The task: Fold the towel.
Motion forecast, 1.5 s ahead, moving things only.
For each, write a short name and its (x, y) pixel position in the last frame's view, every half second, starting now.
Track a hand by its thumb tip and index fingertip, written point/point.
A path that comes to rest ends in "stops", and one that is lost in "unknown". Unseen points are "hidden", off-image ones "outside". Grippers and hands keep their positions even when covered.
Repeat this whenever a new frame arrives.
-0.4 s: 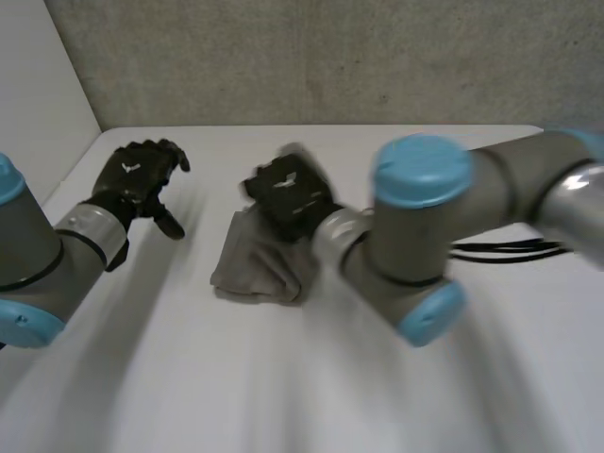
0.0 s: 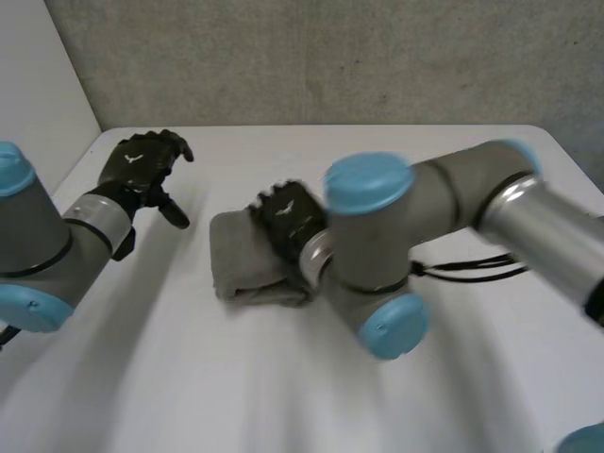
left robot hand: (185, 225)/(191, 160) (248, 291)/(254, 235) (218, 216)/(215, 148) (200, 172)/(192, 95)
right robot hand: (272, 255)/(252, 213) (319, 293)/(290, 229) (396, 184)/(389, 92) (443, 119)/(449, 9)

